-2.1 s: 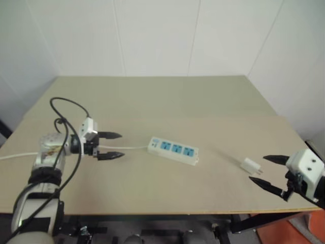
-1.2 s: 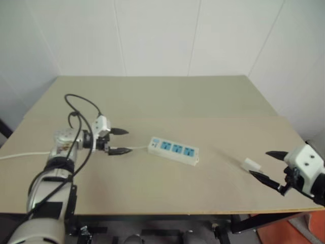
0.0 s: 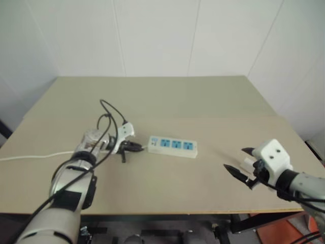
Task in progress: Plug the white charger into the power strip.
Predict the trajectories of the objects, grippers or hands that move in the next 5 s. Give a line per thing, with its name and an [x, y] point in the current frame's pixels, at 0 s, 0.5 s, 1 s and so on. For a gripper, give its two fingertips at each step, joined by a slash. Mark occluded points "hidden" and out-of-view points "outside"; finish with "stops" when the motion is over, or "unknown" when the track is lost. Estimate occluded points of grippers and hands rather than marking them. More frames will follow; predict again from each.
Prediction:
white power strip with blue sockets: [173, 147] [175, 151] [177, 156] [177, 156] [177, 156] [177, 156] [177, 156] [180, 159] [182, 163] [185, 164] [187, 165]
left gripper: [142, 146]/[144, 149] [144, 153]/[148, 160] [147, 162]/[154, 173] [146, 140]/[152, 160] [149, 135]/[151, 155] [155, 143]/[158, 162] [158, 148]/[163, 166] [160, 151]/[165, 169] [163, 154]/[166, 172] [166, 156]/[169, 174] [168, 156]/[172, 175]
right gripper: [241, 149]/[223, 164] [235, 150]/[218, 165] [230, 151]/[213, 165] [229, 152]/[213, 166] [228, 150]/[211, 164] [229, 152]/[212, 166] [230, 152]/[212, 166] [241, 152]/[227, 167] [253, 151]/[241, 167] [256, 150]/[245, 166] [254, 154]/[243, 168]

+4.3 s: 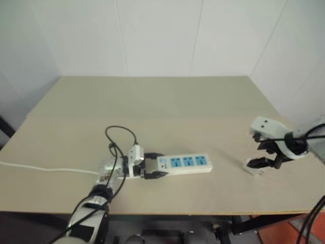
white power strip with blue sockets: [184, 164] [186, 165] [189, 165] [189, 167] [189, 169] [189, 171] [188, 172] [186, 173] stops
white charger: [253, 167] [254, 168] [254, 169] [245, 163] [223, 149] [200, 134] [185, 140] [177, 154] [178, 158] [176, 160] [177, 162]
left gripper: [166, 156]/[169, 173] [167, 156]/[171, 174] [169, 157]/[173, 175] [170, 158]/[173, 176] [170, 159]/[172, 177] [170, 160]/[172, 178] [169, 160]/[169, 179] [167, 161]/[168, 179] stops
right gripper: [257, 149]/[246, 165] [255, 153]/[244, 168] [253, 157]/[242, 170] [243, 154]/[234, 164] [222, 140]/[214, 149] [201, 126]/[194, 134] [185, 132]/[179, 140] [176, 146]/[172, 154] [176, 151]/[172, 159] [175, 153]/[172, 161] [175, 155]/[172, 163]

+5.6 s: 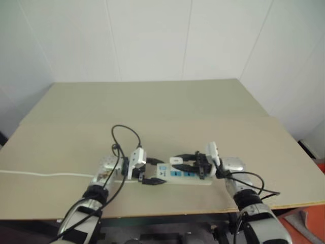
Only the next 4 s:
left gripper: [165, 163]/[167, 181] [162, 163]/[164, 182] [161, 164]/[163, 183] [161, 165]/[164, 185] [155, 138]/[155, 159] [124, 158]/[119, 179] [131, 155]/[125, 176] [135, 152]/[130, 173] [138, 152]/[132, 172]
right gripper: [173, 157]/[172, 166] [172, 157]/[170, 166] [170, 157]/[169, 168] [179, 152]/[178, 173] [207, 149]/[206, 171] [247, 152]/[248, 178] [249, 157]/[250, 183] [250, 157]/[250, 182] [249, 156]/[248, 181]

